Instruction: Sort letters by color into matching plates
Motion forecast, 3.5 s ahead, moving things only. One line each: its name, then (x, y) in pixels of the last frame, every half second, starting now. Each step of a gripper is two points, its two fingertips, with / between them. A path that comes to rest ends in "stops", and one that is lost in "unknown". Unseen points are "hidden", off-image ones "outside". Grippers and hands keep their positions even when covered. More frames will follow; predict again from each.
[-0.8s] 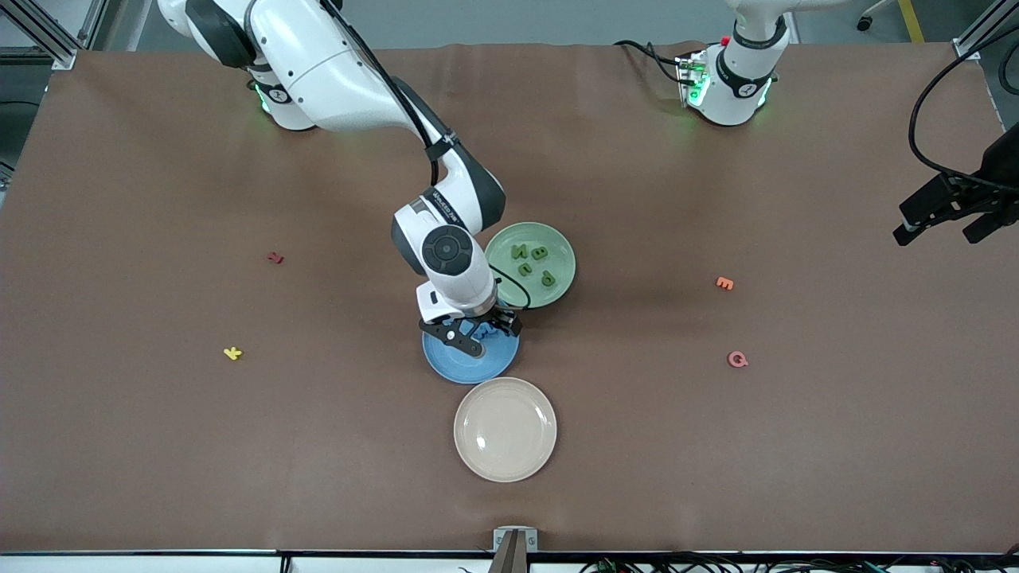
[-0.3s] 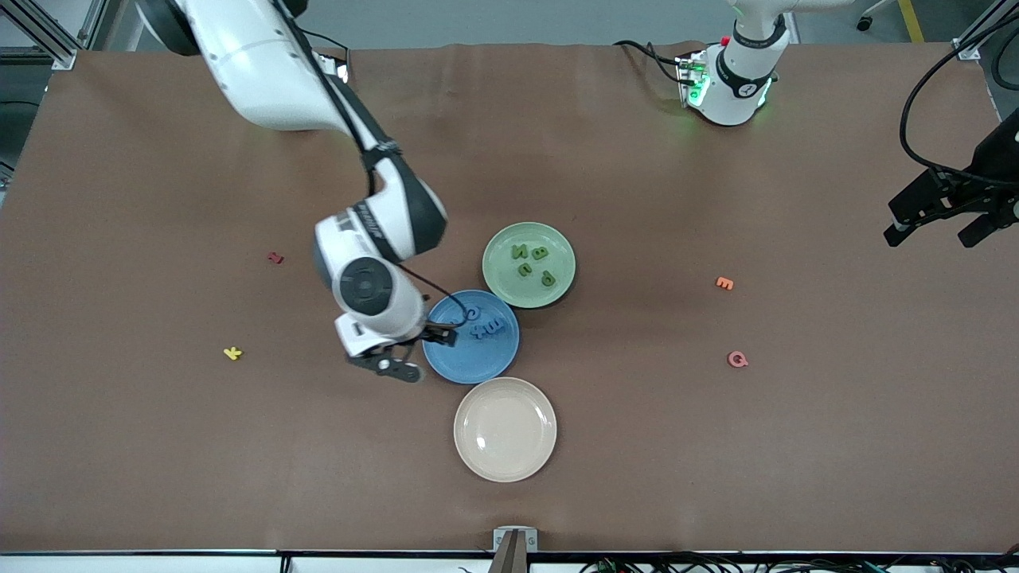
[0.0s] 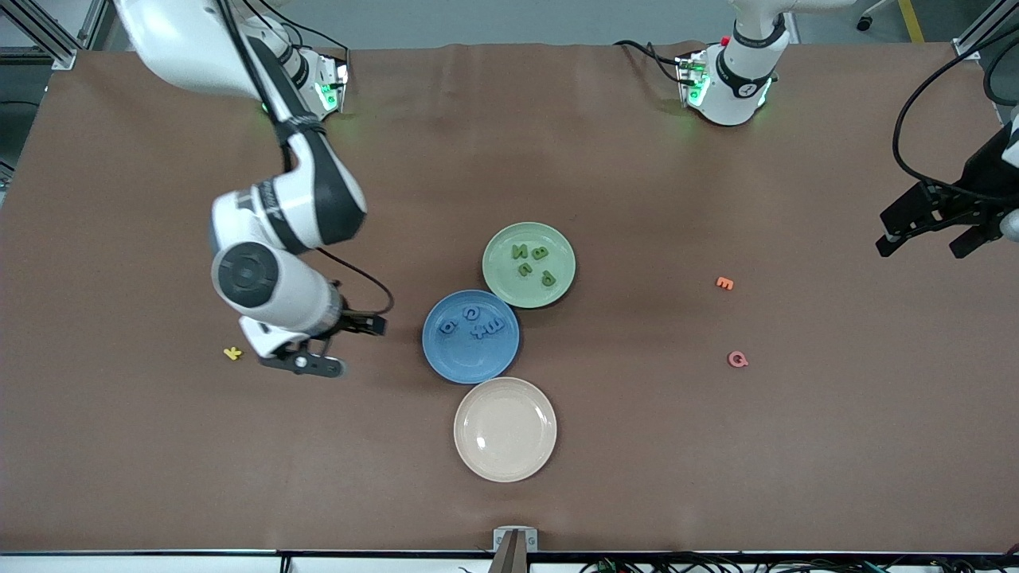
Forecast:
robot's right gripper: (331, 323)/(379, 330) (193, 285)/(245, 289) (93, 257)/(151, 255) (61, 245)/(125, 244) (45, 243)/(111, 242) (35, 232)/(102, 231) (29, 226)/(97, 225) (22, 190)/(91, 188)

